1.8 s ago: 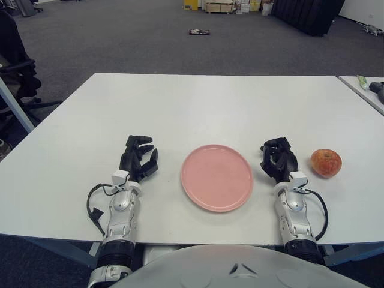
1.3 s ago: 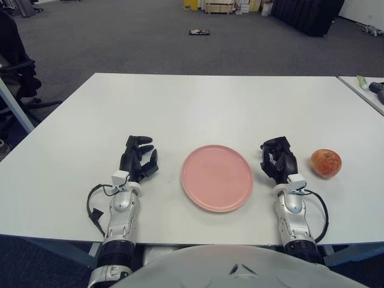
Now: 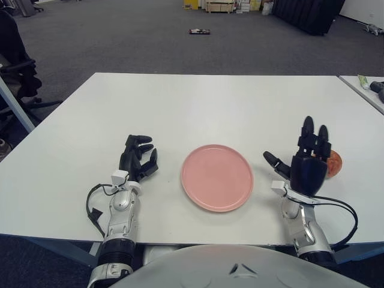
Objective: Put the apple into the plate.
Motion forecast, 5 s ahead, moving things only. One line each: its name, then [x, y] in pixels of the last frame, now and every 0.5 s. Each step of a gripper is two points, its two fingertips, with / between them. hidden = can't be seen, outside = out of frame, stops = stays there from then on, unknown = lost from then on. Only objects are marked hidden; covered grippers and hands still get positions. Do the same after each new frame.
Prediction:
red apple: [326, 163] [326, 163] [326, 163] [326, 161] [326, 155] [327, 152] [324, 151] [313, 144] [309, 139] [309, 141] [316, 142]
right gripper: [264, 153]/[309, 116] [297, 146]/[362, 117] [317, 152]/[377, 138] [325, 154]/[383, 142] [312, 162]/[367, 143] [298, 165]/[347, 143] [289, 160]/[335, 137] [285, 150]/[333, 128] [291, 146]/[340, 125] [296, 147]/[344, 130] [300, 145]/[344, 130]

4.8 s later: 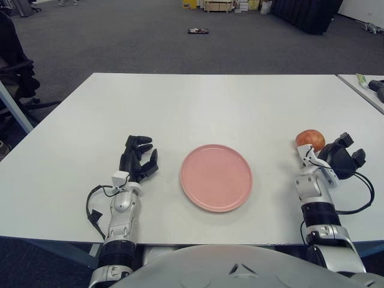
red apple: [310, 142] [320, 142] [324, 143] [321, 142] [322, 142] [324, 143] [322, 138] [318, 131] [314, 125] [300, 117] [269, 120]
right gripper: [298, 149]/[346, 134] [300, 141]/[340, 127] [296, 135]/[332, 124] [292, 133]/[323, 125] [294, 132]/[317, 128] [296, 134]/[318, 129] [295, 130]/[317, 123] [293, 125]/[315, 115] [291, 119]/[314, 107] [279, 116]/[297, 98] [251, 126]/[261, 102]

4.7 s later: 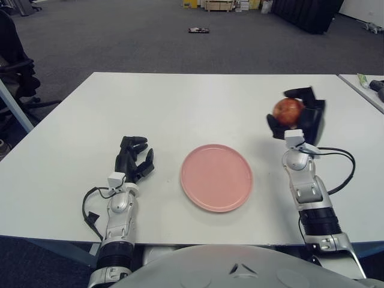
red apple: [289, 113] [253, 127] [240, 142] [226, 158] [224, 165] [224, 169] [224, 172] [228, 172] [230, 170] [233, 168] [235, 167]
right gripper: [269, 115]/[284, 93] [236, 136]/[241, 109] [228, 155]/[225, 129] [219, 175]/[208, 150] [219, 183]/[202, 152] [220, 189]/[198, 149] [221, 191]/[197, 142] [232, 177]/[210, 119] [266, 147]/[262, 93] [268, 143]/[270, 107] [268, 145]/[275, 126]

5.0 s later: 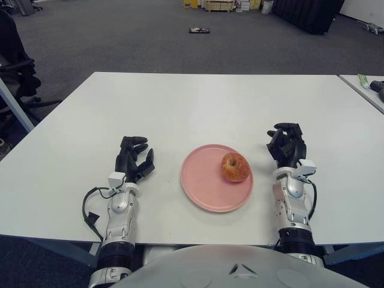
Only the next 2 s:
right gripper: [268, 145]/[275, 126] [265, 149]/[271, 135] [263, 151]/[268, 140] stops

